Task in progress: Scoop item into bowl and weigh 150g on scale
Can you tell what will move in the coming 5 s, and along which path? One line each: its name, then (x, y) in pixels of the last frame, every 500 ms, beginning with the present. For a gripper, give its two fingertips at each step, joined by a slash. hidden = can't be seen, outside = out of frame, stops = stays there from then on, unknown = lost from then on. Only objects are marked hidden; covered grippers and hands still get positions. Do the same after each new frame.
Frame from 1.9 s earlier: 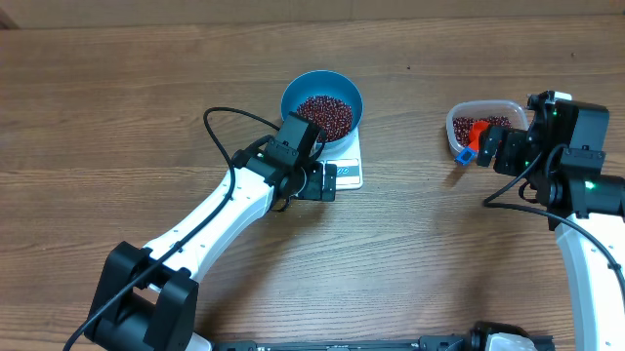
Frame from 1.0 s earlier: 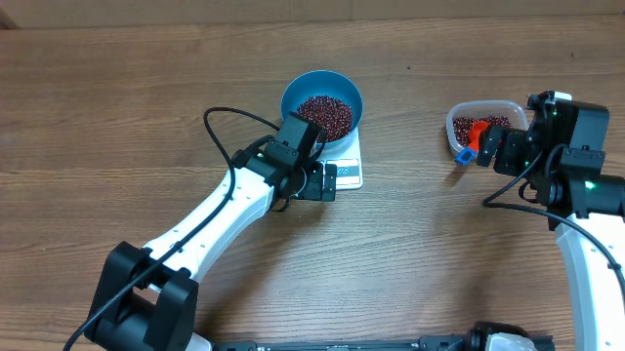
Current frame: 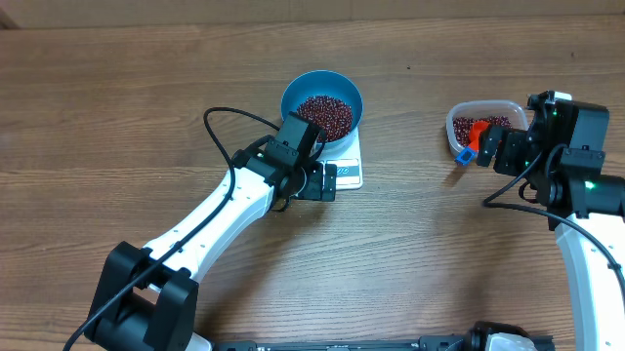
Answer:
robot's left gripper: (285, 182)/(330, 185) (285, 182)/(330, 185) (285, 182)/(330, 185) (281, 188)/(326, 189) (244, 168)/(297, 171) (216, 177)/(267, 175) (159, 197)/(213, 190) (171, 205)/(224, 205) stops

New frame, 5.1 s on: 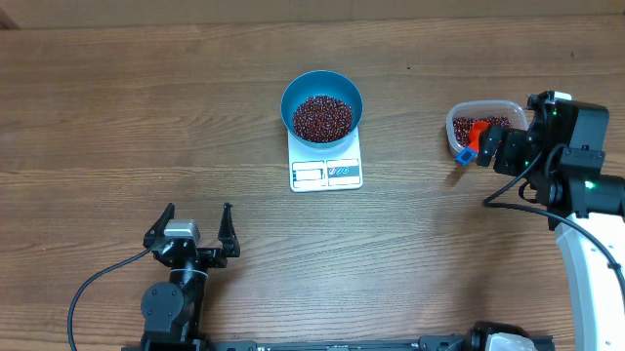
robot's right gripper: (483, 139)/(535, 147) (487, 145)/(542, 154) (489, 156)/(545, 164) (491, 159)/(547, 165) (478, 186)/(531, 192) (474, 192)/(525, 198) (474, 192)/(526, 198) (477, 191)/(530, 197) (474, 191)/(527, 196) stops

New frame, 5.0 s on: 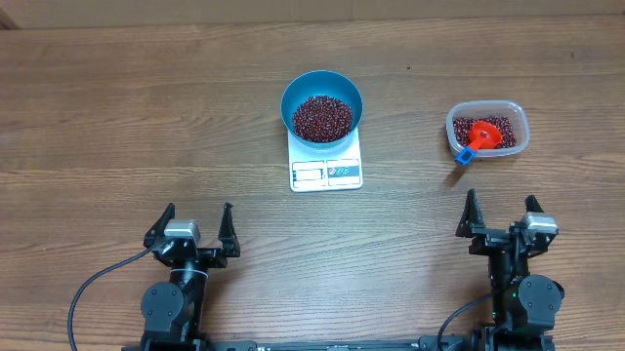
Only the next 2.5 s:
robot's right gripper: (472, 191)/(525, 195) (454, 194)/(506, 192) stops

